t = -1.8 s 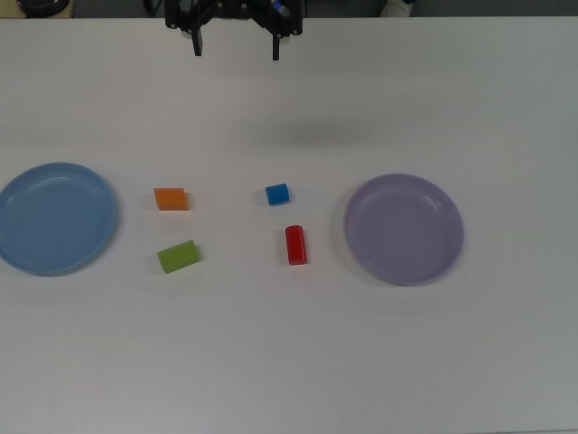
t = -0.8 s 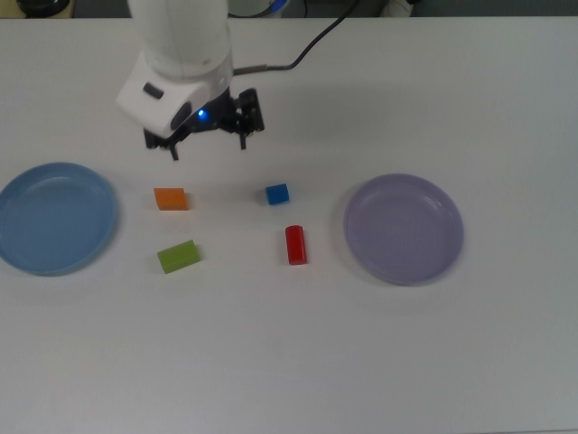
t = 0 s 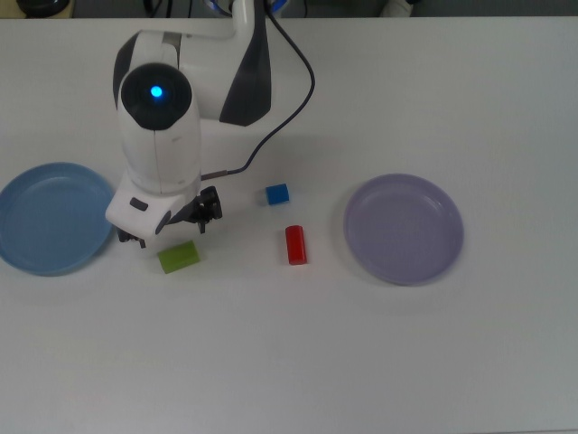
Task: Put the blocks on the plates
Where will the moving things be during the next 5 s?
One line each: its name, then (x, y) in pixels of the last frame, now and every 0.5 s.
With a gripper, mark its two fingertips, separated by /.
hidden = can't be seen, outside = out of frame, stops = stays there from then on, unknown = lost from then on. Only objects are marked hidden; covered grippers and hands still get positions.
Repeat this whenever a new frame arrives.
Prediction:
green rectangular block: (179, 257) (179, 257) (176, 258) (103, 227) (73, 217) stops
orange block: hidden hidden hidden (171, 199) (171, 199) (171, 199) (171, 199) (171, 199) (172, 199) (172, 201) (113, 198)
gripper: (144, 241)/(199, 228) (151, 254)/(202, 240) (158, 256)/(194, 247) (88, 222)/(130, 219) (44, 209)/(84, 207) (40, 209)/(90, 207) (84, 199)/(140, 194) (144, 195)/(197, 188) (156, 194)/(198, 189) (161, 203)/(191, 199) (108, 197)/(140, 196)

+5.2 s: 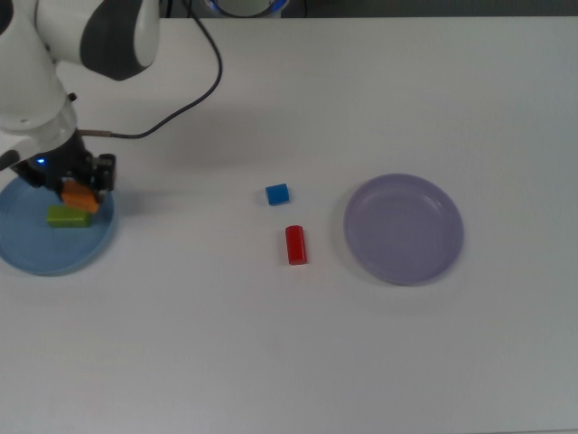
orange block: (80, 196) (60, 242) (46, 235) stops
red cylinder block: (296, 245) (296, 245) (296, 245) (296, 245) (296, 245) (296, 245) (296, 245) (296, 248) (352, 235) (392, 225) (395, 230)
gripper: (72, 194)/(105, 195) (46, 243)/(79, 246) (29, 237)/(83, 243) (137, 246)/(194, 248) (225, 244)/(281, 240) (271, 239)/(323, 233) (275, 243)/(312, 239) (285, 247)/(304, 245) (337, 236)/(357, 232) (384, 224)/(402, 220) (376, 225)/(414, 216)

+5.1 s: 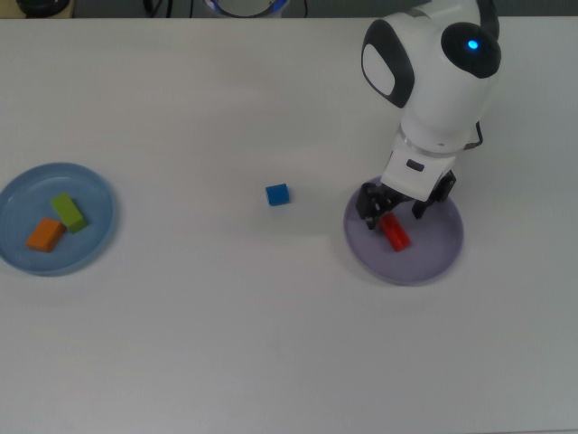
red cylinder block: (394, 232) (392, 233) (393, 233) (391, 233) (393, 232) (395, 232) (396, 232) (397, 240) (407, 253) (414, 263) (414, 263)
blue cube: (277, 194) (277, 194) (277, 194) (277, 194) (281, 196) (331, 200) (408, 203) (400, 211) stops
gripper: (372, 224)/(414, 215) (289, 197)/(341, 189) (259, 185)/(307, 175) (260, 195)/(294, 189) (265, 201)/(285, 197) (325, 202)/(346, 197) (394, 209)/(414, 205) (389, 213)/(423, 208) (341, 190)/(394, 190) (250, 92)/(313, 103) (177, 38)/(245, 53)

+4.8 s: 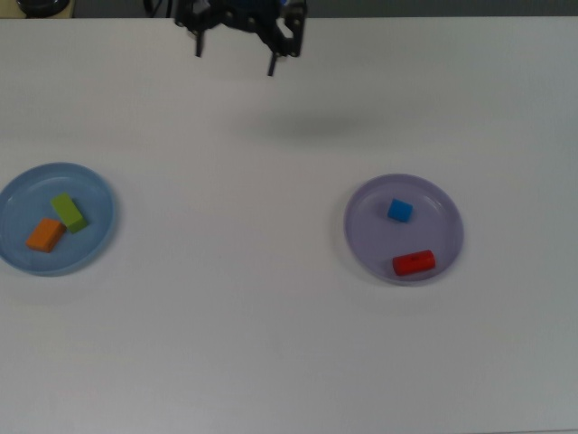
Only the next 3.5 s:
gripper: (201, 52)/(267, 70) (166, 34)/(235, 42) (184, 45)/(251, 52) (192, 56)/(258, 62) (190, 57)/(256, 57) stops

